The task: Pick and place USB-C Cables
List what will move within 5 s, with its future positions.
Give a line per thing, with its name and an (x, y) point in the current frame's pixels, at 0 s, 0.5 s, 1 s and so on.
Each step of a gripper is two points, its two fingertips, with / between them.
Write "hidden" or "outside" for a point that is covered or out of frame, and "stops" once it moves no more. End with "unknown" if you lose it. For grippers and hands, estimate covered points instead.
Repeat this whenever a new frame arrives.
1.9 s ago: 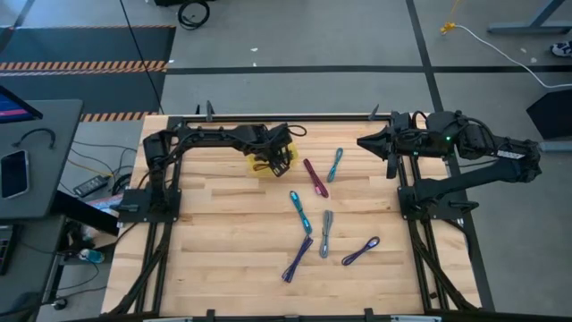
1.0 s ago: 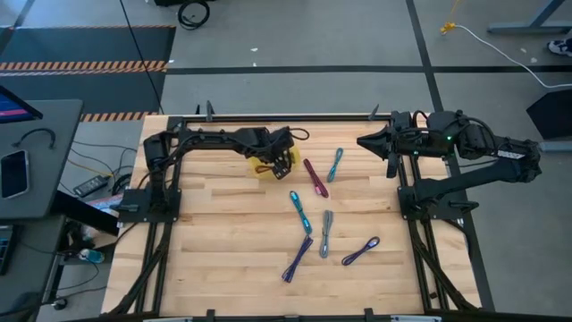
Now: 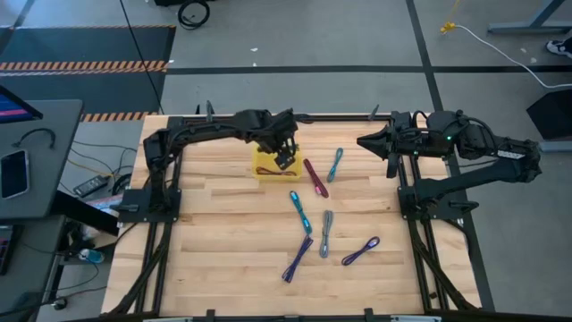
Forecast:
green bundled cable: hidden hidden hidden hidden hidden (287, 150) (293, 155) (289, 166) (287, 164) (288, 157) (286, 144)
robot's left gripper: (278, 146)/(287, 158) (279, 147)/(290, 158) (280, 150)/(290, 161) (281, 151)/(289, 163) (269, 151)/(278, 163) (288, 144)/(300, 153) (292, 148)/(302, 160) (287, 159)/(290, 175) (286, 160)/(290, 175) (284, 149)/(290, 164) (279, 135)/(284, 152)
robot's right gripper: (357, 142)/(357, 140) (357, 142)/(357, 140) (357, 143)/(357, 141) (357, 144)/(357, 141) (357, 145)/(357, 142) (357, 145)/(357, 142) (357, 145)/(357, 142) (356, 147)/(356, 145) (343, 154)/(344, 152) (335, 156)/(336, 154) (309, 154)/(312, 147)

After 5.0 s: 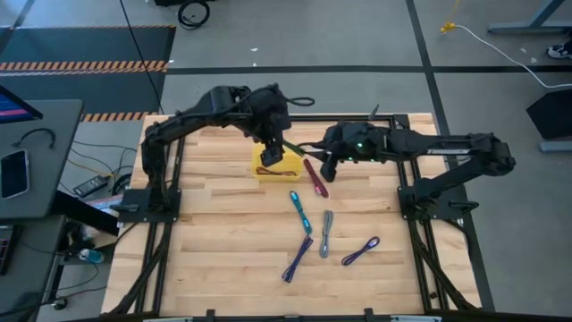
green bundled cable: (286, 144) (286, 153) (285, 152) (283, 152) (282, 151) (275, 148) (268, 145) (266, 147) (273, 156) (278, 164) (279, 167)
robot's left gripper: (279, 135)/(284, 152) (279, 142)/(282, 160) (280, 143)/(284, 160) (281, 143)/(285, 160) (281, 139)/(284, 157) (247, 128)/(252, 148) (230, 118)/(238, 137) stops
robot's right gripper: (309, 154)/(312, 147) (297, 161)/(298, 150) (290, 170)/(290, 160) (288, 165)/(288, 164) (293, 165)/(293, 164) (298, 158)/(298, 157) (288, 150)/(288, 149) (288, 158)/(288, 157) (292, 164)/(292, 163) (294, 171)/(294, 170) (294, 176)/(294, 175)

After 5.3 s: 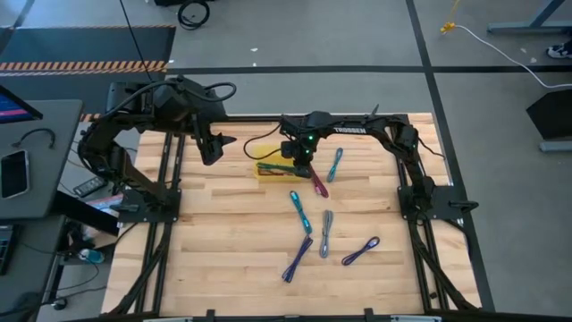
maroon bundled cable: (316, 178) (316, 178) (316, 178) (316, 178) (316, 178) (316, 178) (316, 178) (316, 178) (318, 182) (320, 189) (330, 201)
robot's right gripper: (295, 175)/(295, 174) (296, 175)/(296, 173) (295, 175)/(295, 174) (296, 173)/(296, 169) (296, 170)/(296, 165) (324, 166)/(325, 162) (325, 189)/(328, 183) (315, 192)/(322, 183) (315, 193)/(322, 185) (322, 196)/(323, 195) (336, 209)/(336, 208)

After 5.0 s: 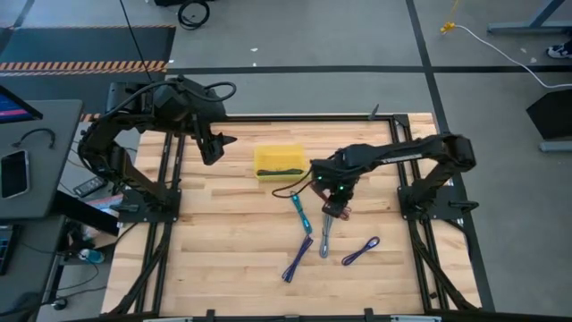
maroon bundled cable: (330, 201) (300, 151) (277, 151) (277, 168) (278, 160) (278, 159) (279, 164) (281, 170) stops
robot's right gripper: (336, 209)/(336, 208) (309, 162)/(309, 161) (287, 159)/(287, 158) (289, 173)/(289, 172) (289, 163)/(289, 162) (289, 163)/(288, 162) (293, 170)/(293, 169) (292, 175)/(291, 171) (287, 165)/(287, 159) (303, 145)/(307, 140) (313, 124)/(318, 120)

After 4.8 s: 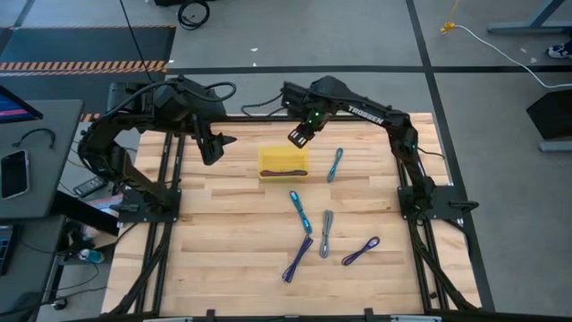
light blue bundled cable: (335, 165) (335, 165) (335, 165) (335, 165) (335, 165) (335, 165) (335, 165) (334, 166) (339, 170) (330, 173) (325, 174)
robot's right gripper: (307, 136)/(312, 131) (332, 100)/(338, 96) (381, 79)/(387, 78) (396, 119)/(399, 118) (352, 159)/(357, 158) (335, 170)/(340, 169) (330, 170)/(340, 169) (326, 173)/(335, 173) (337, 178)/(340, 177) (331, 173)/(331, 173) (339, 163)/(342, 161)

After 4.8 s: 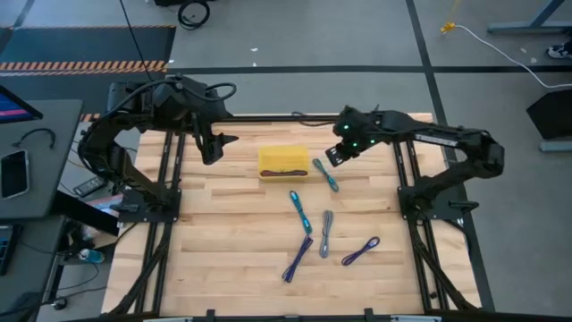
light blue bundled cable: (325, 174) (325, 174) (325, 174) (325, 174) (326, 175) (328, 175) (331, 161) (334, 138) (332, 132) (328, 138) (326, 141)
robot's left gripper: (232, 117)/(238, 137) (232, 117)/(238, 137) (232, 117)/(238, 137) (232, 117)/(238, 137) (232, 117)/(238, 137) (232, 117)/(238, 137) (231, 118)/(238, 138) (276, 128)/(278, 149) (322, 120)/(326, 141) (328, 125)/(331, 144) (333, 135)/(333, 142)
robot's right gripper: (334, 158)/(334, 157) (337, 177)/(345, 172) (327, 189)/(335, 182) (328, 188)/(335, 180) (330, 190)/(337, 182) (333, 189)/(336, 186) (348, 178)/(348, 178) (337, 144)/(337, 144) (335, 153)/(335, 153) (331, 155)/(331, 155) (331, 154)/(331, 154)

